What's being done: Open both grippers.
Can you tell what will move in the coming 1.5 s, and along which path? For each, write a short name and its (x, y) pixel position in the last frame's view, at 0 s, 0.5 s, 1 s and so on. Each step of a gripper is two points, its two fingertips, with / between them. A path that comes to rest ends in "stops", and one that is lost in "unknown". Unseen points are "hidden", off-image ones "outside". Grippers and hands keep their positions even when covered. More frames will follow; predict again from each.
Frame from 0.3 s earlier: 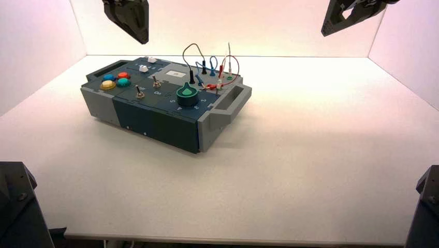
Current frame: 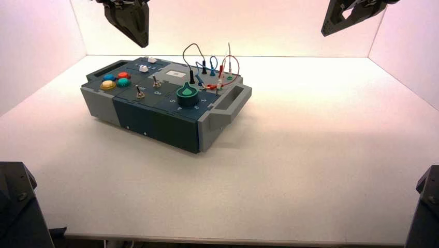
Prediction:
left gripper: (142, 47)/(145, 47) (143, 47)/(146, 46) (136, 40)/(159, 45) (136, 40)/(159, 46)
right gripper: (322, 34)/(324, 36) (322, 34)/(324, 36) (305, 37)/(327, 26) (306, 38)/(327, 27)

